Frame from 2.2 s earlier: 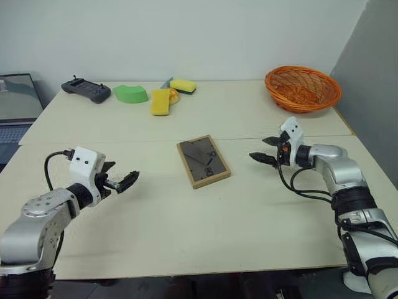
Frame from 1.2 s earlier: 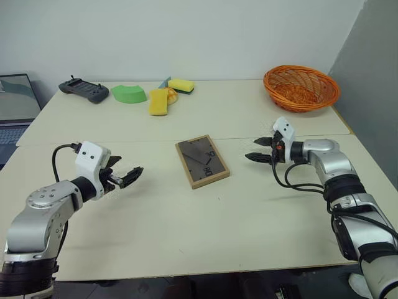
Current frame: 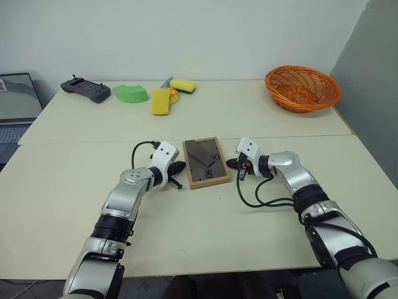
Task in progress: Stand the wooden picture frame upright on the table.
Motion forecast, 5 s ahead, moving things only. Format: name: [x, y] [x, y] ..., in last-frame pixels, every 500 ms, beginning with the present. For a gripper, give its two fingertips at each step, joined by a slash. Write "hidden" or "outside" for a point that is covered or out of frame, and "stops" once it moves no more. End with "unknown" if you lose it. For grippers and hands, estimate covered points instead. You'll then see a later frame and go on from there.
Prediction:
wooden picture frame: [206, 163] [216, 175] [224, 186] [225, 187] [228, 189] [228, 189] [228, 189] [226, 189] [220, 190] [220, 193] [215, 189]
left gripper: [186, 164]/[183, 163] [192, 183]/[189, 182] [195, 202]/[192, 201] [201, 193]/[199, 192] [197, 198]/[194, 196] [186, 190]/[183, 189] [198, 193]/[193, 196] [210, 191]/[205, 195] [222, 195]/[216, 199] [226, 203]/[222, 205] [220, 202]/[216, 203]
right gripper: [226, 163]/[228, 163] [239, 175]/[242, 176] [251, 183]/[254, 183] [248, 174]/[250, 175] [248, 177]/[250, 178] [252, 182]/[255, 182] [251, 183]/[254, 183] [249, 187]/[251, 187] [241, 190]/[242, 191] stops

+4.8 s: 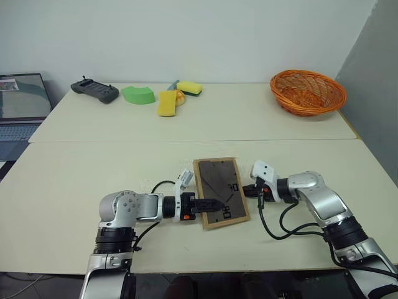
wooden picture frame: [221, 192] [207, 184] [201, 179] [202, 179] [203, 178] [200, 176] [195, 172] [202, 177] [209, 182] [210, 181] [213, 179]
left gripper: [225, 205]/[221, 206] [212, 197]/[208, 199] [206, 193]/[202, 195] [205, 193]/[202, 195] [205, 193]/[201, 196] [201, 189]/[198, 192] [196, 183]/[193, 186] [202, 187]/[198, 190] [208, 193]/[204, 195] [209, 193]/[205, 196] [207, 185]/[200, 194]
right gripper: [241, 189]/[243, 191] [243, 189]/[244, 185] [238, 184]/[239, 174] [224, 185]/[225, 169] [210, 186]/[211, 164] [229, 167]/[227, 169] [249, 142]/[243, 171] [232, 147]/[230, 174] [218, 152]/[223, 174] [212, 161]/[216, 166] [217, 159]/[220, 164]

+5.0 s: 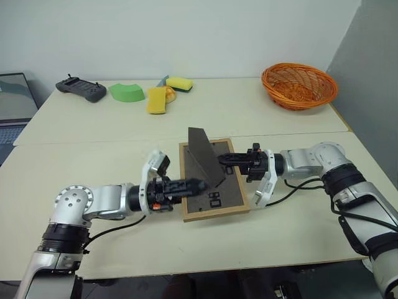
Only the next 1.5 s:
wooden picture frame: [213, 179] [219, 148] [213, 149] [206, 150]
left gripper: [207, 185]/[200, 194] [177, 164]/[170, 170] [179, 170]/[166, 168] [182, 177]/[162, 166]
right gripper: [217, 159]/[220, 164] [228, 136]/[228, 145] [219, 149]/[221, 151] [211, 161]/[213, 158]

